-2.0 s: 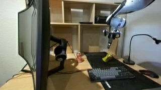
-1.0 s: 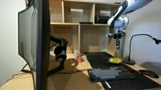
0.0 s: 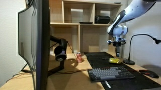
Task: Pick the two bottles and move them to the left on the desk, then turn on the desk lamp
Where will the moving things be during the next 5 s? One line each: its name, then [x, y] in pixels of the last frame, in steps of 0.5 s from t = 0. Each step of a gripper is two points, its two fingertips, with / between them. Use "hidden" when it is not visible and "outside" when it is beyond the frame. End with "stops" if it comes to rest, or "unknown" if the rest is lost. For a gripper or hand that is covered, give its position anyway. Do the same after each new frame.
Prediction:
gripper: [118, 57]/[117, 56] [119, 59]/[118, 58] [119, 59]/[118, 58] [118, 59]/[118, 57] [110, 48]/[110, 47] [115, 56]/[114, 56] [116, 59]/[116, 59] [114, 58]/[113, 57] [116, 54]/[113, 52] [114, 58]/[112, 56] [113, 62]/[111, 59]

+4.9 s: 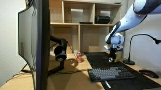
yellow can: [114, 60] [114, 59] [113, 58] [111, 50] [106, 48] [99, 50] [93, 53] [87, 56] [82, 60] [79, 63] [79, 63]
gripper: [113, 62]/[111, 59] [113, 62]/[111, 59] [111, 61]/[110, 59] [110, 53]/[108, 52] [106, 51]/[102, 50] [105, 53]/[100, 53] [92, 56]/[87, 55] [88, 60]/[83, 59] [80, 66]/[76, 64] [79, 66]/[76, 64] [78, 67]/[75, 65]

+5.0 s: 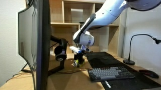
gripper: [78, 67]/[75, 65] [78, 67]/[75, 64] [79, 67]/[75, 63] [81, 59]/[76, 57] [95, 45]/[88, 46] [98, 48]/[92, 48] [101, 54]/[97, 53] [103, 56]/[101, 55] [102, 55]/[101, 54] [104, 57]/[105, 55] [103, 56]/[105, 54]

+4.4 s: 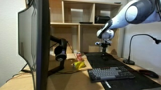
gripper: [103, 57]/[104, 55] [103, 56]/[105, 54] [105, 56]/[106, 55] [105, 57]/[106, 55] [104, 59]/[105, 57] [104, 60]/[104, 58] [105, 61]/[104, 59] [104, 60]/[104, 60] [104, 60]/[104, 60] [104, 60]/[104, 60] [104, 58]/[104, 57]

